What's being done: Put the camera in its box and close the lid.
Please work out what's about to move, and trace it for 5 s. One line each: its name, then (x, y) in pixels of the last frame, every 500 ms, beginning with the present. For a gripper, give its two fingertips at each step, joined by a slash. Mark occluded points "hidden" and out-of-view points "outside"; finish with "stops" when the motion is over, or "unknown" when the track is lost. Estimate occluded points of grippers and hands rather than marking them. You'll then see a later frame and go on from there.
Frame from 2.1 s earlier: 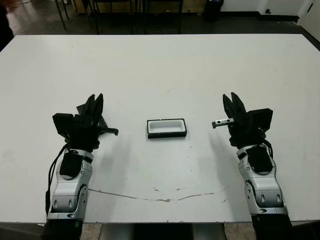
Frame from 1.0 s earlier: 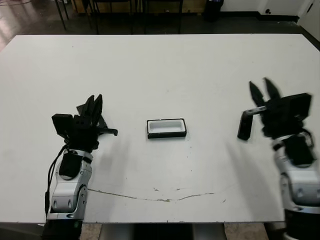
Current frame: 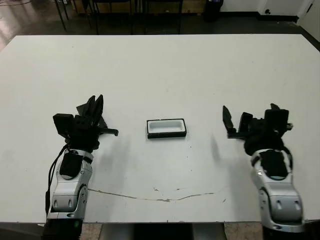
small black camera: (245, 126) (245, 126) (245, 126) (245, 126) (245, 126) (245, 126) (245, 126) (245, 126) (245, 112) (246, 89) (195, 99)
right gripper: (223, 106)/(271, 104) (229, 105)/(274, 108) (232, 105)/(276, 113) (227, 110)/(271, 117) (223, 119)/(266, 124) (227, 119)/(269, 127) (237, 124)/(258, 128) (239, 123)/(253, 125) (239, 111)/(255, 109) (239, 93)/(259, 83) (195, 102)/(201, 86)

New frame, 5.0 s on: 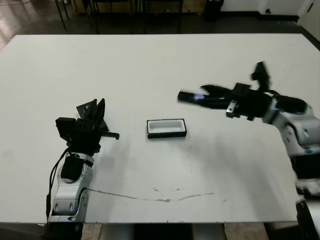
small black camera: (195, 99) (181, 122) (180, 121) (178, 120) (177, 121) (175, 124) (168, 124) (165, 125) stops
left gripper: (96, 99)/(104, 98) (96, 99)/(104, 98) (96, 100)/(104, 99) (96, 100)/(104, 99) (97, 101)/(104, 100) (97, 102)/(104, 101) (97, 102)/(104, 101) (97, 103)/(104, 101) (96, 103)/(104, 101) (95, 101)/(103, 100) (80, 99)/(97, 98)
right gripper: (195, 102)/(201, 86) (180, 124)/(178, 110) (179, 123)/(177, 109) (177, 122)/(175, 108) (176, 124)/(174, 110) (173, 127)/(172, 113) (166, 128)/(164, 114) (163, 129)/(163, 116) (171, 116)/(175, 86) (187, 90)/(210, 58) (199, 91)/(221, 73)

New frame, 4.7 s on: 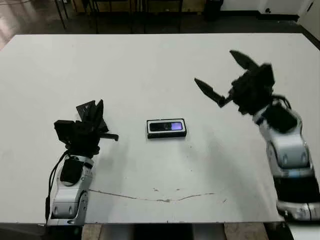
black box lid: (93, 119) (93, 119) (93, 119) (93, 119) (93, 119) (93, 119) (93, 119) (93, 116) (96, 103) (101, 92) (115, 95)
left gripper: (94, 101)/(102, 100) (71, 98)/(94, 97) (74, 96)/(109, 87) (72, 103)/(113, 85) (71, 113)/(111, 96) (77, 119)/(116, 106) (79, 121)/(109, 110) (81, 119)/(105, 111) (83, 103)/(111, 100) (88, 89)/(117, 95) (109, 83)/(127, 106)
right gripper: (194, 78)/(230, 50) (202, 100)/(215, 89) (197, 100)/(206, 92) (195, 100)/(202, 94) (194, 101)/(201, 95) (194, 101)/(201, 95) (195, 101)/(201, 95) (196, 101)/(203, 95) (199, 101)/(205, 95) (203, 100)/(209, 94) (209, 97)/(216, 92)

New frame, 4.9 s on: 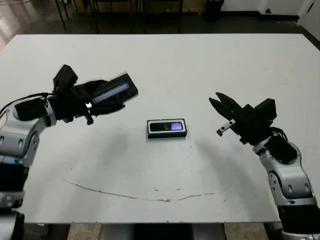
black box lid: (113, 94) (125, 100) (137, 107) (144, 116) (146, 120) (149, 121) (154, 123) (160, 124) (162, 125) (168, 126) (171, 127)
left gripper: (106, 82)/(125, 106) (119, 87)/(135, 110) (132, 96)/(145, 116) (139, 105)/(153, 122) (142, 109)/(155, 126) (146, 112)/(158, 129) (150, 114)/(161, 135) (154, 116)/(164, 140) (157, 117)/(165, 143) (163, 117)/(170, 142) (167, 117)/(174, 142)

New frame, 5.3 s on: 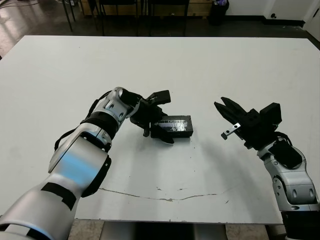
left gripper: (167, 118)/(174, 143) (169, 118)/(174, 143) (173, 115)/(179, 148) (152, 104)/(158, 138) (125, 85)/(137, 113) (130, 82)/(152, 91) (155, 102)/(167, 104) (165, 120)/(173, 122) (160, 118)/(168, 120) (126, 94)/(135, 95) (80, 83)/(88, 82)
right gripper: (214, 102)/(221, 97) (214, 103)/(221, 98) (212, 104)/(219, 100) (212, 105)/(219, 100) (214, 105)/(221, 100) (216, 105)/(223, 100) (216, 105)/(224, 101) (216, 106)/(224, 101) (216, 105)/(224, 100) (220, 98)/(228, 94) (227, 85)/(236, 83)

